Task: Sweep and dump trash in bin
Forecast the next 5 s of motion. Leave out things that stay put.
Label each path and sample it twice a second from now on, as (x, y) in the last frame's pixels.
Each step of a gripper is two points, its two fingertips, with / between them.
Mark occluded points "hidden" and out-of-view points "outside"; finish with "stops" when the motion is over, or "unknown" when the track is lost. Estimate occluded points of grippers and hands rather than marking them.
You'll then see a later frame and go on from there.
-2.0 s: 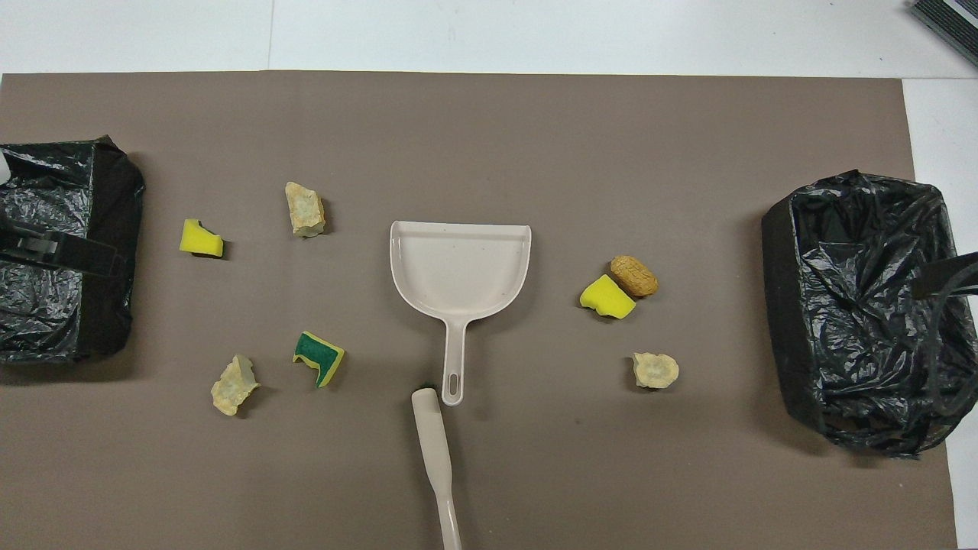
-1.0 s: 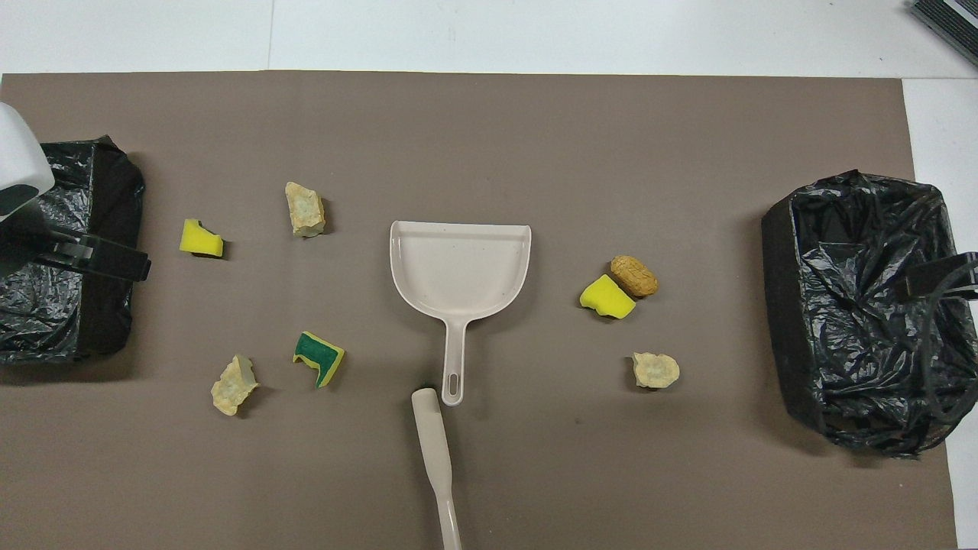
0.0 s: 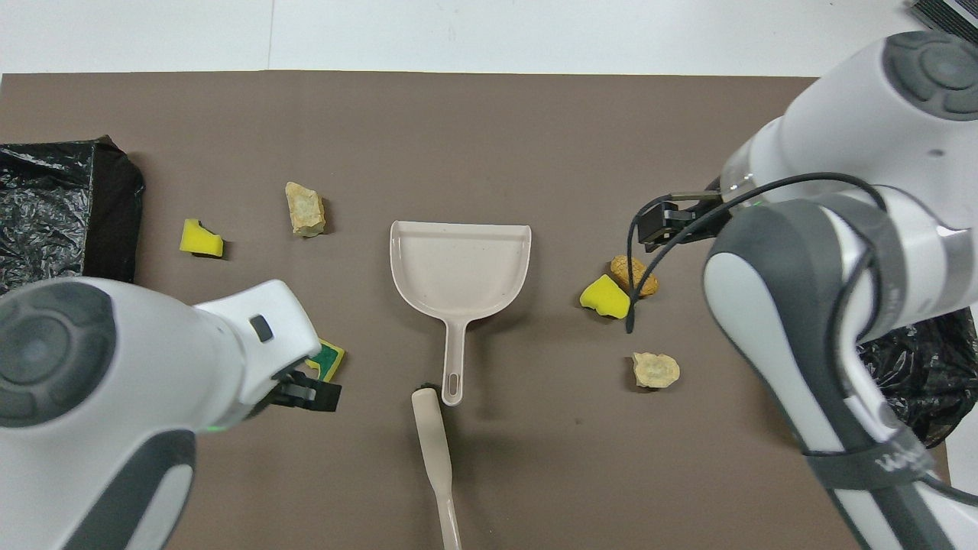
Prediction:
beige dustpan: (460, 281) (460, 281) (460, 281) (461, 281) (472, 282) (478, 258) (501, 249) (513, 288) (516, 309) (519, 321) (518, 327)
beige hand brush: (437, 474) (437, 474) (437, 474) hidden (436, 473) (408, 453) (319, 366) (260, 262) (233, 184) (231, 176) (227, 228)
oblong beige foam chunk: (306, 209) (306, 209) (306, 209) (306, 209) (306, 209) (306, 209) (306, 209) (306, 209) (306, 209) (306, 209) (315, 235)
robot's left gripper: (319, 392)/(244, 376) (429, 475)/(360, 472) (474, 506)/(413, 510) (477, 508)/(418, 514) (465, 523)/(437, 527) (421, 500)/(404, 501) (323, 412)/(305, 411) (240, 310)/(225, 302) (203, 218)/(190, 206) (186, 199)/(177, 185) (184, 246)/(179, 232)
robot's right gripper: (712, 245)/(643, 244) (583, 282)/(518, 276) (503, 315)/(442, 304) (478, 346)/(423, 335) (469, 348)/(449, 344) (499, 318)/(478, 321) (552, 299)/(533, 309) (583, 305)/(573, 323) (588, 310)/(584, 330) stops

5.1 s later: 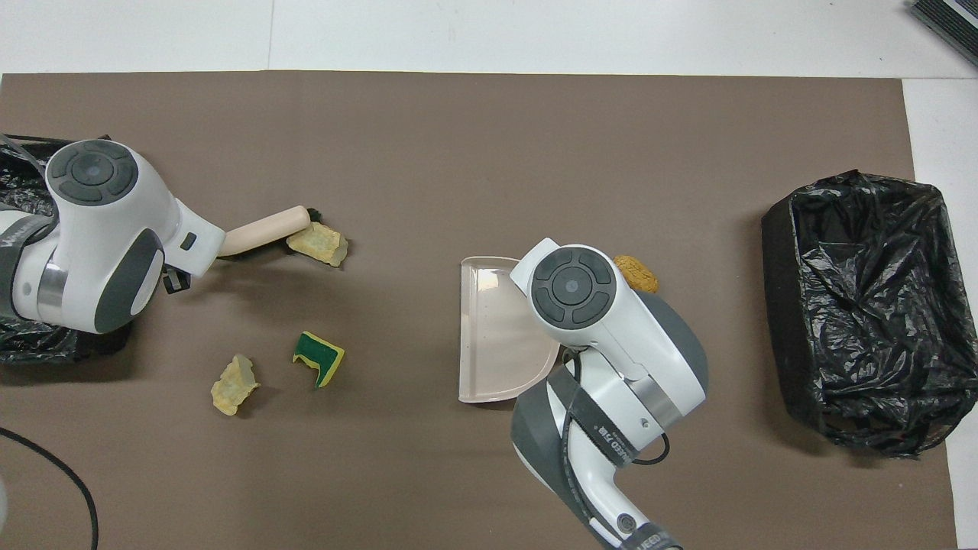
beige hand brush: (226, 244) (231, 295) (156, 277) (121, 274) (140, 281) (220, 302) (224, 344) (207, 393) (208, 437) (268, 412) (321, 385)
small yellow sponge piece: hidden (202, 238) (202, 238) (202, 238) (206, 242) (270, 268) (309, 292) (318, 301) (318, 301) (333, 299) (364, 295)
oblong beige foam chunk: (318, 243) (337, 285) (336, 278) (334, 273) (332, 270) (336, 271) (342, 277) (345, 280) (345, 280) (352, 274) (365, 263)
jagged beige foam chunk: (234, 385) (234, 385) (234, 385) (234, 385) (234, 385) (234, 385) (234, 385) (234, 385) (236, 383) (281, 354) (346, 325)
green and yellow sponge piece: (319, 357) (319, 357) (319, 357) (319, 357) (319, 357) (319, 357) (319, 357) (319, 357) (319, 357) (336, 354) (370, 345)
robot's left gripper: (177, 270)/(172, 256) (173, 325)/(166, 310) (116, 309)/(103, 297) (99, 316)/(82, 310) (117, 322)/(100, 318) (196, 335)/(181, 328) (230, 384)/(213, 376) (195, 451)/(174, 455) (240, 471)/(222, 481) (301, 439)/(286, 448) (336, 423)/(320, 426)

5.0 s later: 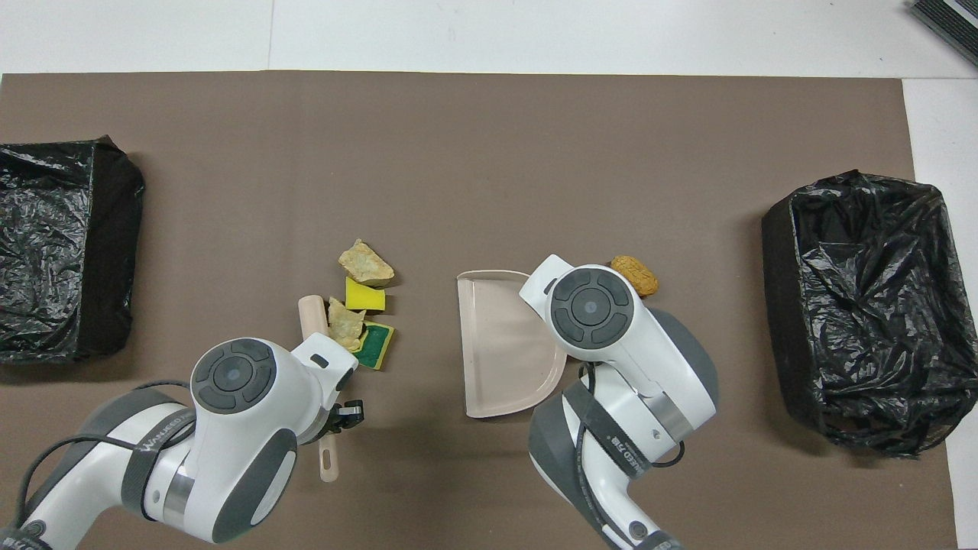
beige dustpan: (518, 341) (518, 341) (518, 341) (518, 341) (518, 341) (518, 341) (518, 341) (538, 336) (529, 329) (517, 327) (513, 335)
beige hand brush: (321, 385) (394, 390) (453, 403) (412, 361) (315, 279) (324, 271) (396, 332) (442, 372) (431, 378) (393, 380) (377, 392)
small yellow sponge piece: (364, 295) (409, 274) (422, 275) (423, 277) (423, 277) (424, 277) (487, 305) (511, 302) (503, 295) (490, 293) (487, 301)
oblong beige foam chunk: (365, 263) (372, 258) (373, 258) (373, 258) (373, 258) (373, 258) (443, 312) (490, 344) (483, 344) (447, 352) (442, 376)
jagged beige foam chunk: (345, 325) (423, 327) (482, 337) (489, 339) (489, 339) (489, 339) (493, 338) (532, 338) (528, 332) (515, 330) (511, 339)
green and yellow sponge piece: (370, 345) (447, 348) (504, 361) (513, 364) (513, 364) (513, 364) (513, 377) (545, 371) (540, 365) (525, 365) (521, 373)
robot's left gripper: (336, 423)/(320, 426) (403, 426)/(387, 426) (469, 448)/(452, 447) (413, 400)/(396, 399) (312, 321)/(295, 319) (314, 313)/(299, 307) (382, 369)/(368, 362) (442, 421)/(427, 417) (437, 421)/(420, 419) (404, 436)/(386, 435) (373, 428)/(356, 429)
robot's right gripper: (593, 319)/(595, 340) (594, 319)/(596, 340) (594, 319)/(596, 340) (594, 319)/(596, 340) (594, 319)/(596, 340) (594, 319)/(596, 340) (594, 319)/(596, 340) (617, 310)/(619, 331) (610, 305)/(613, 325) (591, 302)/(593, 322) (590, 314)/(593, 333)

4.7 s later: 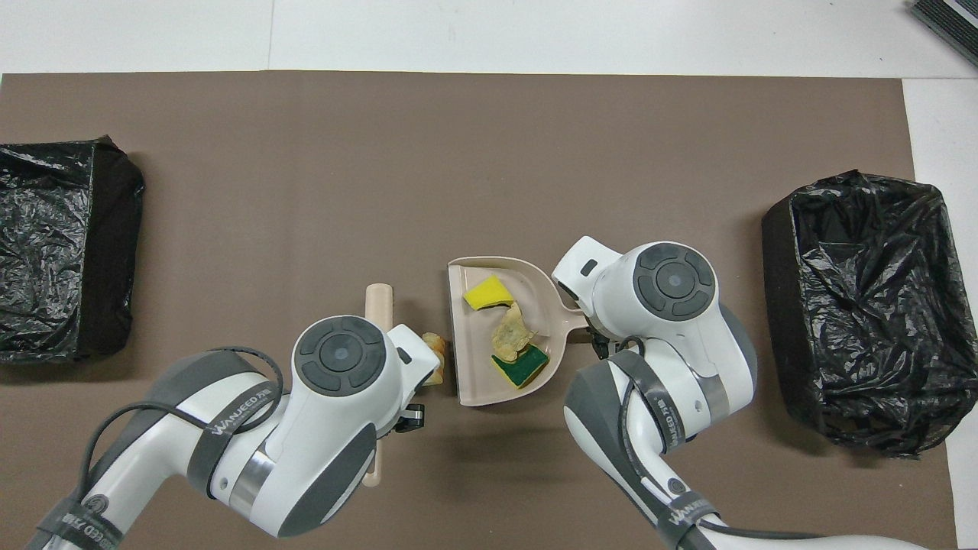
beige dustpan: (513, 328) (512, 339) (512, 345) (512, 345) (520, 342) (565, 322) (672, 275) (820, 265) (936, 288) (933, 306) (972, 322)
beige hand brush: (376, 382) (377, 398) (457, 417) (457, 428) (448, 453) (449, 508) (457, 506) (463, 500) stops
small yellow sponge piece: (487, 293) (487, 307) (487, 311) (475, 307) (475, 300) (518, 280) (622, 228) (763, 217) (869, 244) (819, 290) (814, 286)
oblong beige foam chunk: (434, 359) (447, 387) (491, 389) (494, 385) (498, 383) (542, 369) (649, 323) (798, 317) (920, 341) (850, 344) (854, 347)
jagged beige foam chunk: (512, 332) (510, 343) (512, 348) (511, 341) (518, 334) (563, 315) (670, 270) (817, 258) (932, 279) (842, 286) (839, 287)
green and yellow sponge piece: (521, 367) (521, 377) (525, 377) (531, 363) (542, 352) (588, 335) (697, 292) (847, 280) (966, 301) (906, 305) (888, 319)
robot's left gripper: (384, 425)/(366, 425) (386, 439)/(370, 439) (471, 461)/(455, 461) (484, 466)/(467, 467) (458, 494)/(440, 496) outside outside outside (451, 479)/(387, 481) (328, 366)/(255, 359) (211, 327)/(129, 310)
robot's right gripper: (591, 305)/(593, 325) (589, 316)/(592, 336) (589, 319)/(592, 338) (589, 319)/(592, 338) (590, 318)/(594, 338) (648, 297)/(652, 318) (758, 253)/(761, 275) (939, 231)/(943, 255) outside outside outside

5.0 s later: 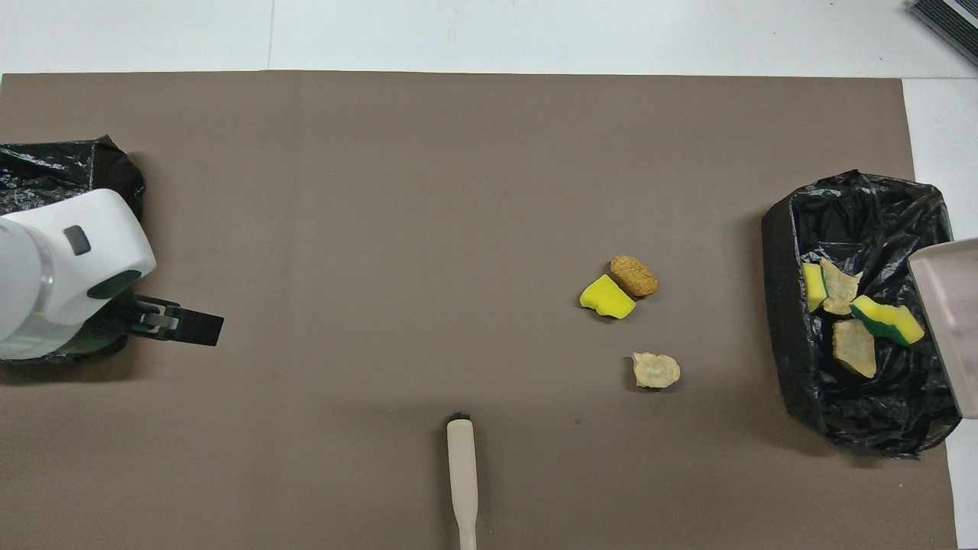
beige dustpan: (972, 322) (955, 310) (924, 285) (833, 244) (731, 216) (612, 220) (513, 250) (463, 275) (462, 259) stops
green and yellow sponge piece: (888, 319) (880, 331) hidden hidden (874, 339) hidden (874, 339) stops
robot's left gripper: (211, 327)/(129, 310) (178, 272)/(94, 257) (161, 271)/(77, 254) (160, 271)/(77, 254) (160, 271)/(77, 254) (160, 271)/(77, 254) (159, 271)/(76, 254) (157, 272)/(72, 255) (162, 269)/(77, 251) (192, 258)/(111, 238) (323, 268)/(254, 249)
robot's right gripper: outside outside outside (967, 279)/(952, 300) (804, 277)/(783, 291) (656, 283)/(635, 291) (532, 322)/(511, 326) (482, 331)/(461, 334) (477, 320)/(457, 321) (491, 318)/(434, 318) (516, 414)/(453, 416)

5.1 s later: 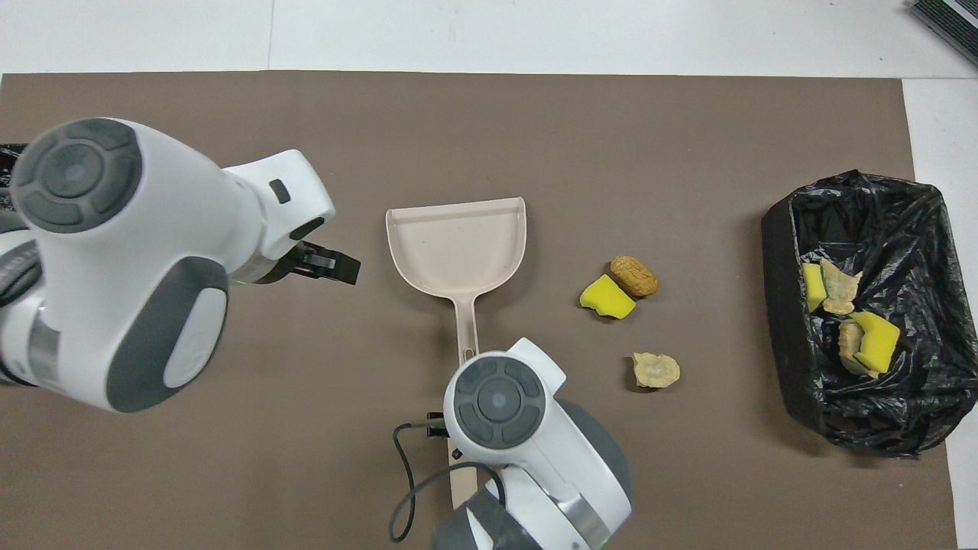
beige dustpan: (460, 261) (460, 261) (460, 261) (459, 261) (436, 256) (411, 260) (427, 294) (435, 304) (442, 310) stops
beige hand brush: (465, 500) (465, 500) (465, 500) (466, 500) (482, 490) (549, 441) (628, 345) (659, 324) (680, 319) (625, 327) (549, 336)
larger yellow sponge piece: (607, 298) (607, 298) (607, 298) (607, 298) (607, 298) (607, 298) (607, 298) (607, 298) (607, 298) (573, 311) (508, 323)
brown oval lump: (634, 275) (634, 275) (634, 275) (634, 275) (634, 275) (634, 275) (634, 275) (634, 275) (634, 275) (590, 278) (521, 280)
robot's left gripper: (341, 269)/(272, 253) (462, 297)/(402, 289) (485, 326)/(430, 323) (467, 326)/(448, 326) (402, 319)/(385, 311) (344, 307)/(333, 291) (343, 310)/(341, 290) (360, 318)/(360, 299) (362, 321)/(361, 302) (362, 326)/(359, 307) (362, 331)/(359, 312)
robot's right gripper: (517, 425)/(455, 427) (532, 495)/(471, 499) outside outside outside (560, 500)/(542, 501) (646, 389)/(629, 389) (693, 342)/(676, 344) (713, 351)/(696, 354) (638, 370)/(622, 371) (548, 380)/(532, 378)

